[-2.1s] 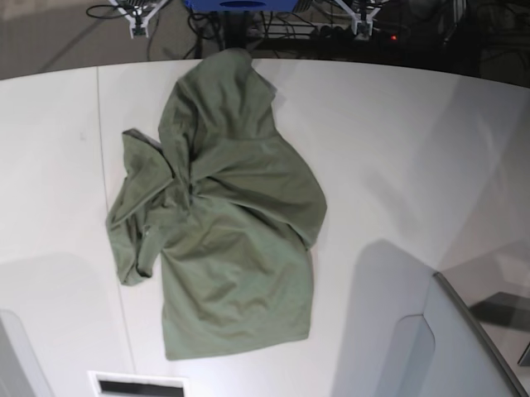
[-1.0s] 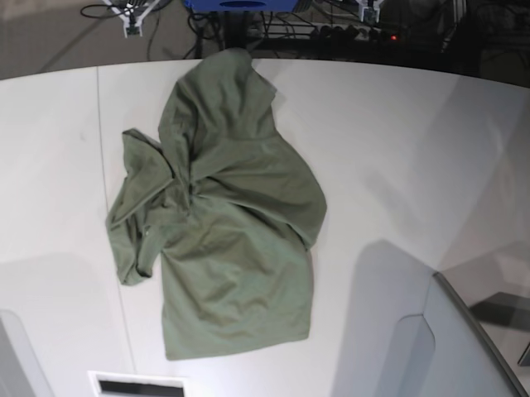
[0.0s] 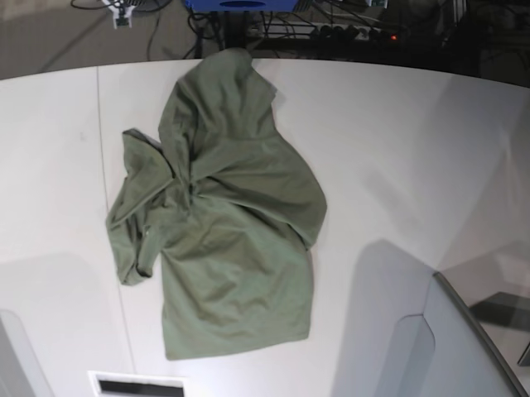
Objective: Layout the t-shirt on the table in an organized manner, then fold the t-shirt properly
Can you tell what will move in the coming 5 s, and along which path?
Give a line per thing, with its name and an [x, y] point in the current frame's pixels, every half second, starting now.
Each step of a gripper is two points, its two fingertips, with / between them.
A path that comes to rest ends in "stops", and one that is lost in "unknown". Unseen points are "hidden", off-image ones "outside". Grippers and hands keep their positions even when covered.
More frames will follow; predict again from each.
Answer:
green t-shirt: [222, 213] [222, 213] [222, 213] [222, 213] [222, 213] [222, 213] [215, 216] [201, 216] [192, 209] [190, 207] [198, 198]
robot's left gripper: outside outside [423, 42]/[422, 42] [395, 113]/[394, 113] [421, 119]/[420, 119] [422, 125]/[421, 125] [422, 126]/[420, 126] [413, 136]/[412, 136] [340, 239]/[338, 239] [300, 283]/[299, 283] [333, 246]/[332, 245]
robot's right gripper: outside outside [64, 58]/[64, 58] [186, 155]/[166, 162] [211, 156]/[184, 169] [178, 161]/[163, 165] [143, 170]/[142, 171] [98, 126]/[97, 126] [102, 107]/[101, 107] [100, 107]/[99, 107] [73, 104]/[72, 104]

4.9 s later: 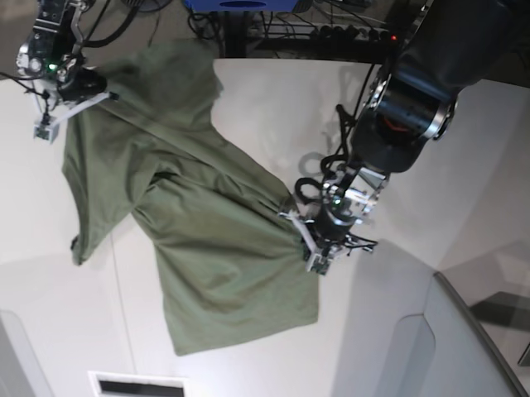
green t-shirt: [189, 203] [233, 175] [232, 178] [234, 178] [236, 177] [235, 176] [224, 175] [200, 194] [185, 205] stops
robot's left gripper: [318, 253]/[317, 252] [391, 186]/[390, 186] [411, 249]/[395, 250] [412, 231]/[399, 232] [422, 212]/[411, 213] [427, 198]/[416, 199] [435, 178]/[425, 179] [428, 229]/[417, 231] [422, 216]/[411, 218] [416, 143]/[405, 143] [422, 155]/[394, 167]
robot's right gripper: [79, 106]/[78, 105] [80, 105]/[80, 104] [72, 174]/[40, 169] [94, 240]/[68, 234] [106, 256]/[80, 250] [108, 250]/[101, 248] [62, 272]/[60, 272] [49, 293]/[48, 293] [33, 304]/[12, 292] [144, 185]/[117, 193] [141, 169]/[114, 175]

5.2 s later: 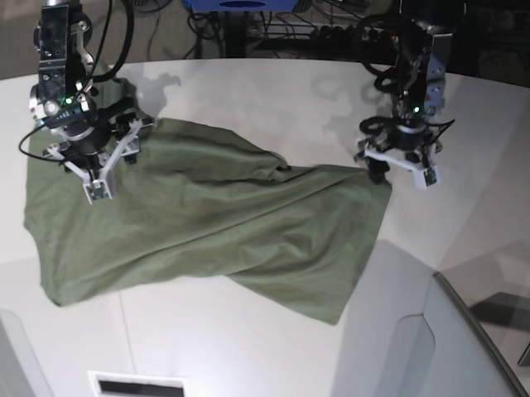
green t-shirt: [185, 207] [185, 206] [184, 205] [189, 205] [182, 206] [180, 205] [185, 203] [185, 203] [182, 206] [176, 218] [171, 235]
robot's left gripper: [405, 167]/[376, 177] [377, 182]/[348, 193] [363, 194]/[362, 195] [357, 249]/[356, 249] [326, 282]/[325, 282] [339, 288]/[338, 288] [364, 226]/[363, 226] [366, 229]/[365, 230] [366, 255]/[365, 255] [353, 278]/[352, 278] [358, 299]/[358, 299]
robot's right gripper: [141, 164]/[114, 171] [142, 150]/[116, 157] [141, 157]/[115, 164] [142, 157]/[117, 164] [143, 156]/[117, 162] [101, 163]/[76, 163] [51, 141]/[32, 131] [57, 137]/[39, 128] [59, 132]/[58, 132] [28, 196]/[27, 195] [29, 236]/[28, 235]

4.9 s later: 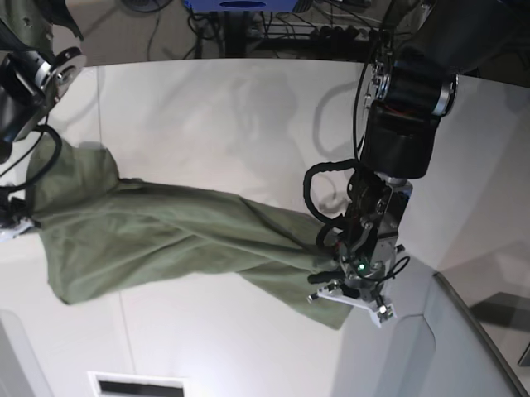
green t-shirt: [175, 235] [158, 237] [159, 233] [159, 232] [158, 232] [158, 232] [158, 232] [160, 232] [174, 227] [190, 216] [191, 213]
robot's left gripper: [356, 291]/[355, 292] [347, 335]/[347, 335] [287, 326]/[286, 326] [257, 305]/[255, 304] [323, 302]/[294, 305] [344, 275]/[318, 280] [340, 266]/[314, 271] [307, 260]/[305, 260] [346, 255]/[345, 255] [359, 204]/[357, 205] [412, 184]/[401, 193]
robot's right gripper: [28, 234]/[27, 234] [27, 201]/[26, 200] [55, 172]/[54, 172] [55, 173]/[54, 173] [60, 173]/[59, 173] stops

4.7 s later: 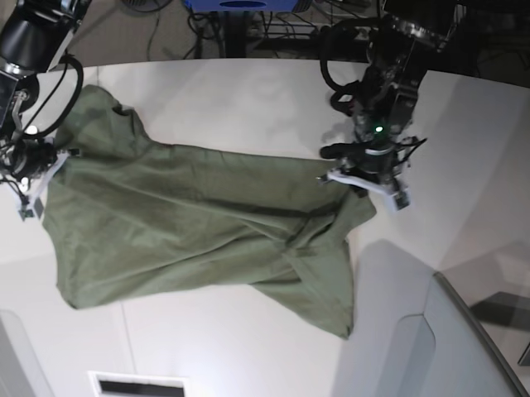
green t-shirt: [191, 213] [191, 213] [191, 213] [191, 213] [191, 212] [191, 214] [199, 244] [171, 270] [127, 266] [106, 260] [105, 258]
robot's left gripper: [373, 187]/[362, 192] [415, 191]/[383, 212] [400, 188]/[364, 210] [383, 206]/[356, 221] [377, 214]/[376, 214] [391, 231]/[390, 232] [450, 268]/[449, 269] [506, 357]/[505, 358] outside [240, 269]/[236, 270] [209, 261]/[176, 253]
robot's right gripper: [61, 174]/[60, 174] [61, 172]/[60, 173] [61, 173]/[60, 173] [61, 173]/[60, 173] [61, 173]/[60, 173] [52, 176]/[51, 176] [25, 211]/[24, 211] outside outside [21, 250]/[20, 250] [50, 201]/[48, 201]

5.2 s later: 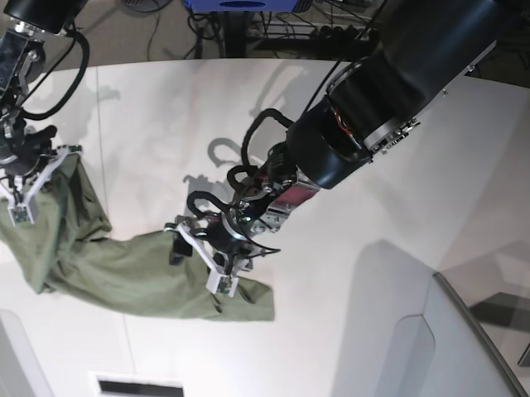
green t-shirt: [104, 257] [103, 256] [102, 254] [102, 254] [102, 254] [133, 244] [179, 225] [202, 216] [211, 212] stops
robot's left gripper: [211, 269]/[178, 260] [277, 214]/[276, 214] [381, 190]/[380, 190] [400, 176]/[400, 176] [399, 175]/[398, 175] [405, 174]/[392, 177] [392, 170]/[360, 177] [371, 163]/[340, 171] [345, 164]/[316, 177] [309, 178]/[305, 179] [312, 186]/[311, 187]
robot's right gripper: [56, 191]/[55, 191] [3, 218]/[2, 218] outside [134, 247]/[134, 247] [163, 261]/[163, 261] [238, 228]/[238, 229] [297, 188]/[297, 188] [305, 215]/[305, 215] [177, 241]/[177, 242] [62, 207]/[62, 207] [96, 156]/[74, 152]

